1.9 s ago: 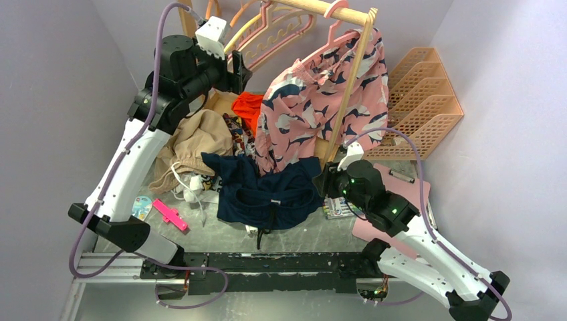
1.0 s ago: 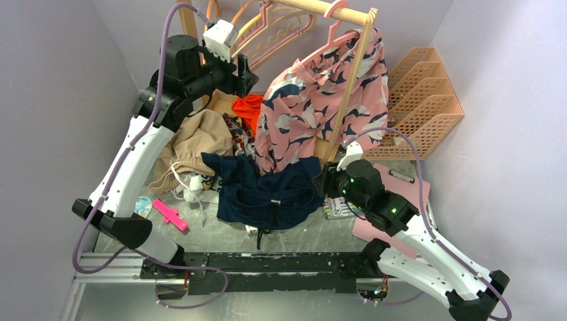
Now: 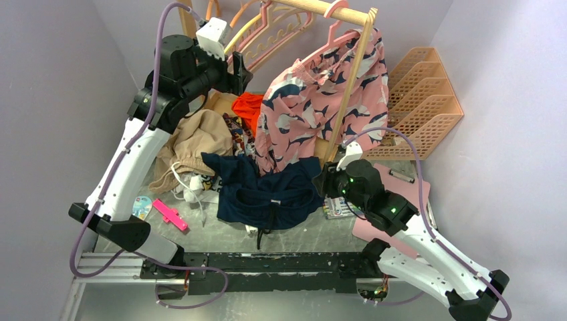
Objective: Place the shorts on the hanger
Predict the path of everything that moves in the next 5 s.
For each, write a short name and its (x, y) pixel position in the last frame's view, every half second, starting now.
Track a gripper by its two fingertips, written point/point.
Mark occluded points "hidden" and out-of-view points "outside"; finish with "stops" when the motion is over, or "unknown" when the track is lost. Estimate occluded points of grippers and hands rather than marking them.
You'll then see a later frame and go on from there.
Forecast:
beige wooden hanger: (276, 34) (276, 34) (276, 34) (277, 37) (276, 37) (276, 38) (278, 42) (281, 43) (284, 41) (284, 44) (282, 57)
robot's left gripper: (229, 65)/(251, 75) (225, 65)/(249, 74) (224, 65)/(249, 74) (233, 72)/(255, 82) (237, 73)/(258, 83) (230, 66)/(251, 75) (248, 75)/(248, 75) (252, 69)/(252, 70) (260, 62)/(261, 63) (264, 64)/(265, 64) (257, 78)/(257, 79)

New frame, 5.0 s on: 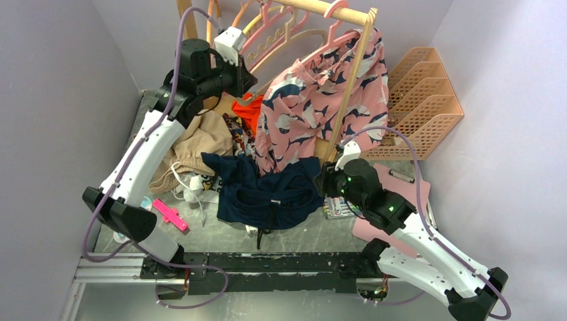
beige wooden hanger: (282, 58) (264, 73) (218, 90) (206, 78) (265, 117) (294, 167) (301, 185) (305, 190) (307, 188) (306, 191) (301, 191)
robot's left gripper: (256, 80)/(256, 80) (232, 98)/(233, 98) (185, 128)/(186, 129) (141, 132)/(143, 133) (202, 156)/(203, 157) (224, 185)/(225, 186) (234, 194)/(234, 195) (239, 191)/(239, 193) (243, 184)/(242, 186) (239, 168)/(238, 191) (236, 153)/(237, 179)
robot's right gripper: (314, 178)/(325, 176) (312, 178)/(323, 176) (310, 174)/(321, 171) (312, 151)/(323, 147) (338, 154)/(350, 145) (374, 170)/(391, 146) (319, 181)/(328, 157) (305, 184)/(307, 166) (304, 180)/(304, 179) stops

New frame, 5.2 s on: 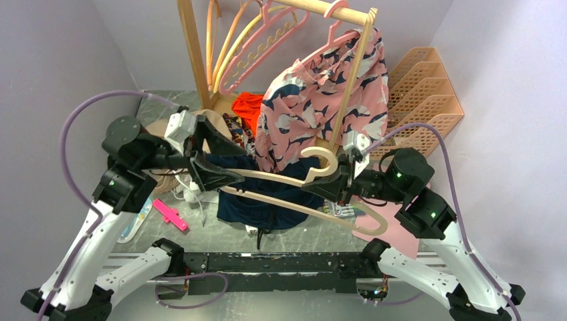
beige wooden hanger: (298, 192) (297, 193) (297, 194) (291, 195) (292, 194) (292, 194) (293, 195) (317, 202) (323, 203) stops
robot's left gripper: (245, 152)/(243, 176) (277, 178)/(269, 205) (277, 182)/(276, 194) (280, 180)/(279, 191) (280, 180)/(279, 191) (280, 179)/(279, 190) (278, 175)/(278, 191) (224, 174)/(243, 188) (227, 194)/(246, 197) (232, 197)/(247, 199) (238, 195)/(239, 195)
robot's right gripper: (302, 183)/(302, 183) (292, 187)/(292, 187) (293, 187)/(293, 186) (295, 195)/(297, 183) (293, 188)/(294, 182) (290, 188)/(292, 181) (291, 183)/(291, 182) (315, 186)/(316, 185) (322, 185)/(322, 184) (319, 188)/(319, 187) (316, 190)/(317, 189)

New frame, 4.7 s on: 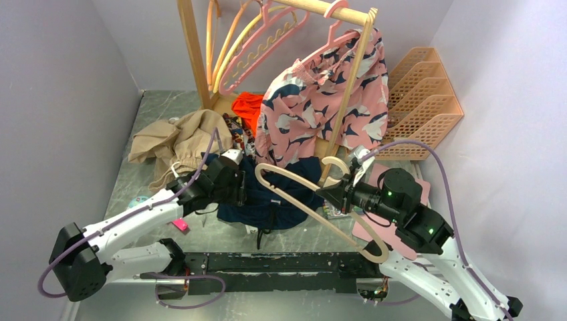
beige wooden hanger: (322, 206) (320, 207) (312, 205) (293, 205) (272, 197) (266, 186) (273, 186) (288, 190) (286, 191) (289, 186) (294, 179)
navy blue shorts: (267, 192) (267, 192) (267, 192) (267, 192) (265, 189) (250, 182) (251, 178) (258, 181) (258, 182) (259, 178) (258, 172)
robot's left gripper: (233, 195)/(244, 197) (237, 192)/(238, 193) (237, 183)/(237, 183) (245, 178)/(245, 179) (247, 171)/(247, 171) (241, 152)/(256, 160) (217, 152)/(233, 168) (224, 164)/(242, 174) (235, 167)/(246, 171) (233, 168)/(233, 168) (237, 180)/(237, 180)
robot's right gripper: (317, 189)/(318, 188) (313, 190)/(314, 190) (301, 192)/(301, 192) (280, 194)/(281, 193) (257, 181)/(258, 180) (255, 168)/(256, 167) (275, 172)/(276, 171) (290, 176)/(291, 176) (283, 179)/(284, 178) (296, 166)/(297, 165) (300, 162)/(300, 162)

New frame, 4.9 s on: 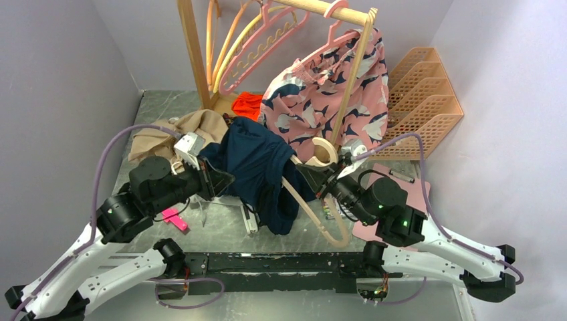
beige wooden hanger: (295, 179) (288, 182) (285, 189) (283, 198) (281, 206) (276, 204) (272, 198) (274, 192) (278, 199) stops
navy blue shorts: (259, 172) (254, 176) (252, 183) (250, 192) (248, 201) (247, 201) (246, 197) (246, 191) (249, 197) (248, 203) (245, 205)
robot's left gripper: (234, 176)/(235, 177) (233, 181)/(248, 193) (199, 148)/(215, 176) (247, 164)/(250, 198) (253, 185)/(253, 198) (259, 192)/(259, 196) (267, 177)/(263, 204) (244, 164)/(240, 208) (266, 169)/(264, 205) (271, 183)/(269, 208) (269, 200)/(268, 203)
robot's right gripper: (299, 162)/(300, 161) (287, 169)/(287, 168) (283, 177)/(283, 176) (279, 193)/(279, 192) (276, 198)/(276, 197) (270, 195)/(271, 194) (268, 182)/(269, 181) (273, 177)/(273, 176) (277, 187)/(277, 187) (278, 193)/(278, 192) (274, 196)/(274, 195)

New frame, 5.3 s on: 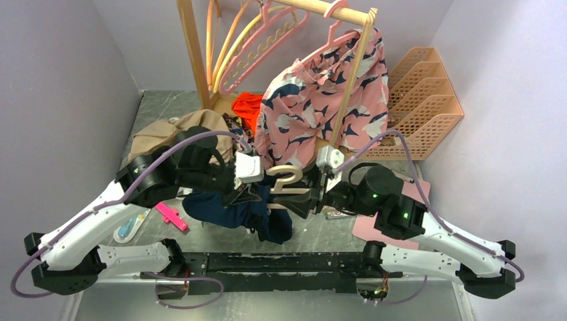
beige wooden hanger: (273, 197) (252, 178) (231, 160) (222, 146) (221, 141) (233, 159) (244, 180) (246, 189) (245, 192) (252, 190) (257, 188)
navy blue shorts: (241, 208) (231, 204) (220, 200) (219, 193) (221, 192) (226, 200) (231, 209) (232, 214) (234, 216) (244, 209) (253, 204)
robot's left gripper: (262, 195)/(262, 198) (227, 178)/(229, 181) (211, 165)/(213, 168) (202, 150)/(204, 154) (205, 149)/(207, 152) (212, 162)/(214, 165) (226, 187)/(227, 191) (225, 194)/(226, 197) (225, 198)/(226, 201) (231, 198)/(232, 200) (238, 195)/(240, 198)
robot's right gripper: (274, 198)/(279, 180) (302, 180)/(313, 163) (277, 199)/(288, 189) (268, 187)/(280, 178) (272, 181)/(275, 180) (298, 171)/(298, 171) (325, 174)/(325, 174) (330, 172)/(331, 172) (330, 172)/(330, 172) (334, 168)/(334, 168) (330, 149)/(330, 149)

